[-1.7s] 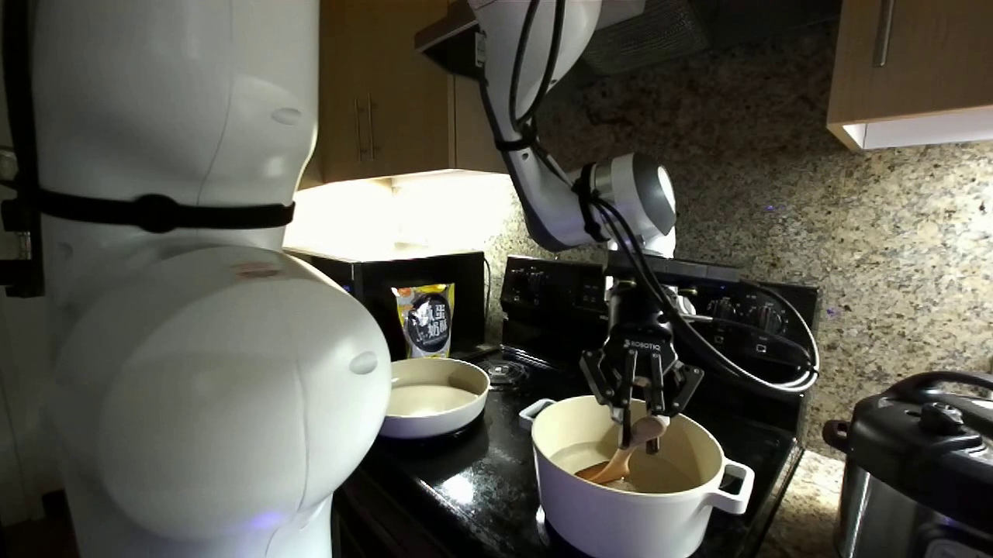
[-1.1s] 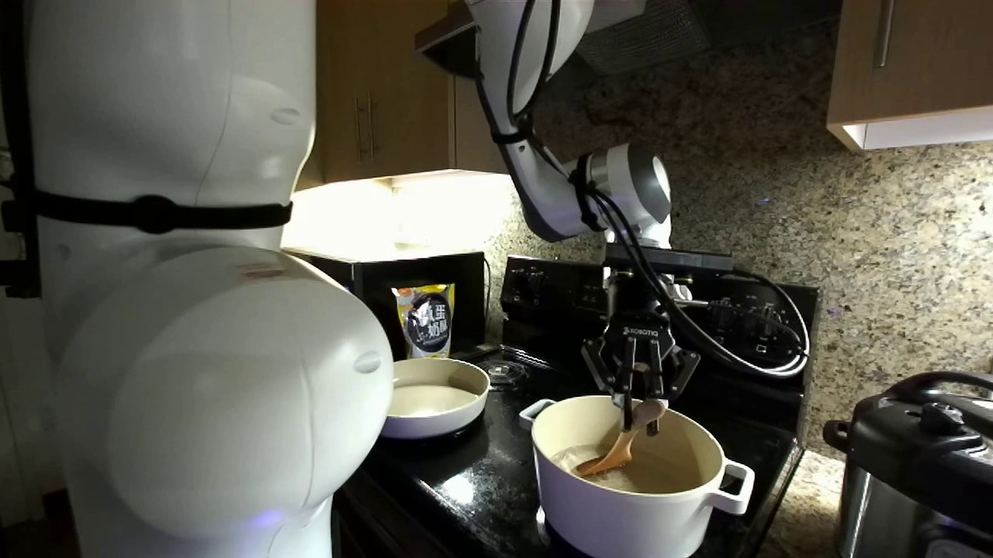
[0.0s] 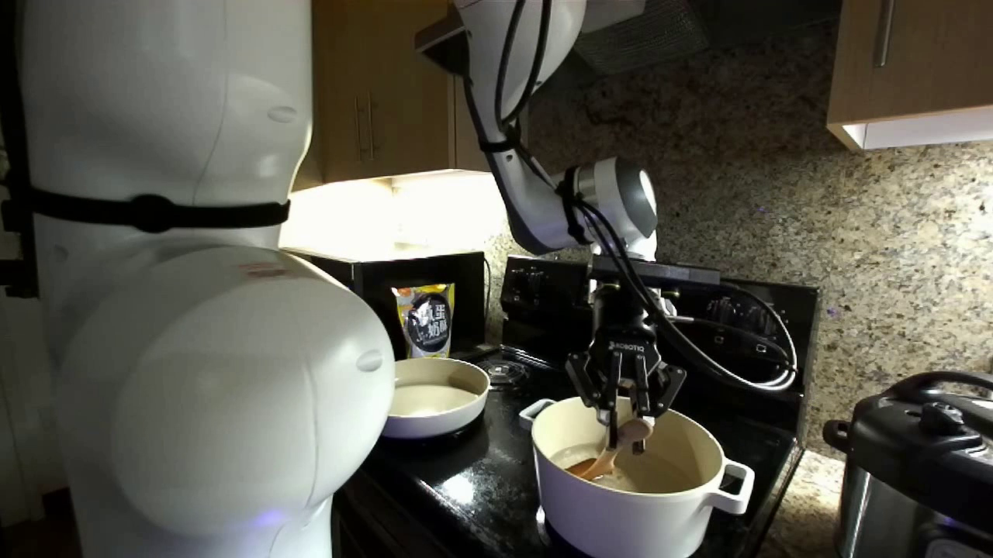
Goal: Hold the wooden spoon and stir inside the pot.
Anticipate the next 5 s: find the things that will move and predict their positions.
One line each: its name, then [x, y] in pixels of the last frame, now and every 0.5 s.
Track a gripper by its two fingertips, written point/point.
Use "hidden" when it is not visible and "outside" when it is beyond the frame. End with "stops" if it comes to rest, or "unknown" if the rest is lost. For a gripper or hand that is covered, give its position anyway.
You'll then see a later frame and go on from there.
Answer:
wooden spoon: [607, 454] [611, 459] [610, 458] [599, 442] [609, 433] [621, 452] [610, 449] [609, 437] [626, 447] [618, 455] [607, 440]
gripper: [640, 454]/[618, 451] [643, 441]/[621, 438] [644, 462]/[621, 458] [627, 429]/[606, 427] [640, 414]/[619, 412] [655, 446]/[631, 443] [634, 449]/[612, 446] [641, 416]/[621, 414] [660, 434]/[638, 431] [654, 459]/[631, 454] [635, 429]/[614, 426]

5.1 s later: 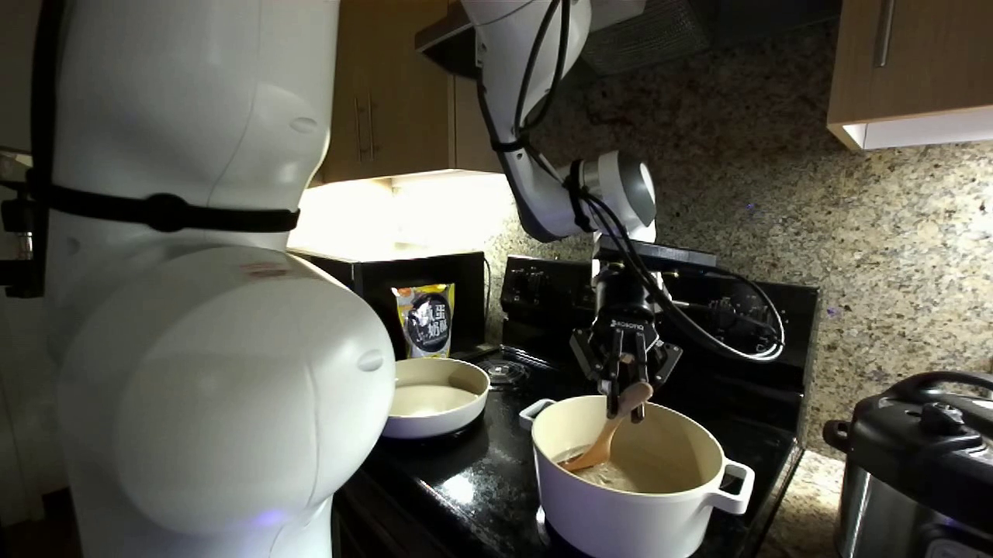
wooden spoon: [605, 434] [620, 443] [614, 454] [608, 459] [611, 442] [624, 457] [611, 458] [609, 446] [627, 450] [631, 455] [623, 451]
gripper: [638, 421]/[618, 417] [651, 429]/[630, 425] [641, 480]/[618, 473] [632, 463]/[610, 457] [645, 432]/[623, 427] [654, 456]/[631, 450] [635, 471]/[613, 464] [639, 437]/[618, 432] [659, 440]/[637, 434] [669, 472]/[645, 465] [650, 464]/[628, 457]

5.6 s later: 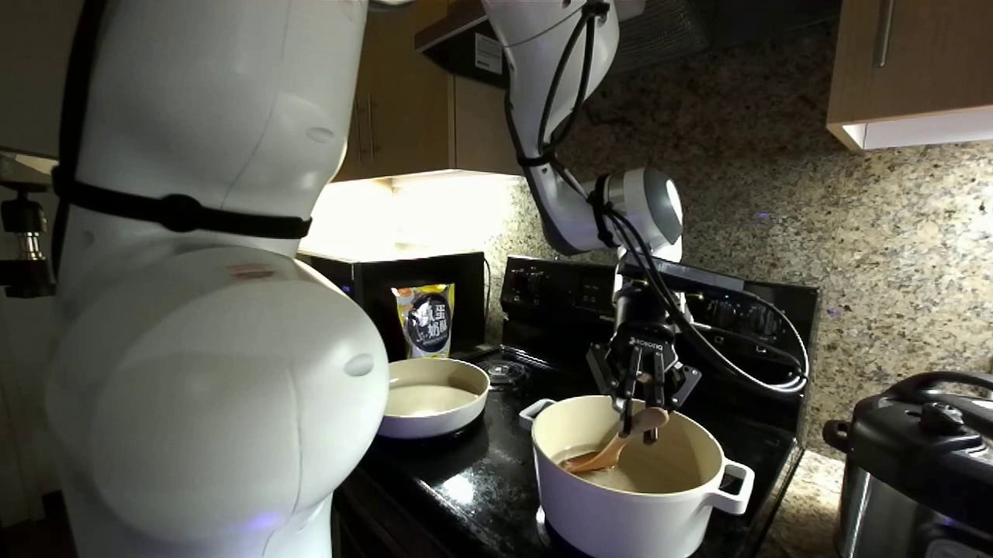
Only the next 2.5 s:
wooden spoon: [613, 446] [623, 459] [639, 474] [647, 480] stops
gripper: [650, 442]/[630, 436] [661, 469]/[640, 462] [681, 497]/[660, 490] [696, 513]/[666, 502] [710, 512]/[640, 489] [694, 436]/[612, 418]

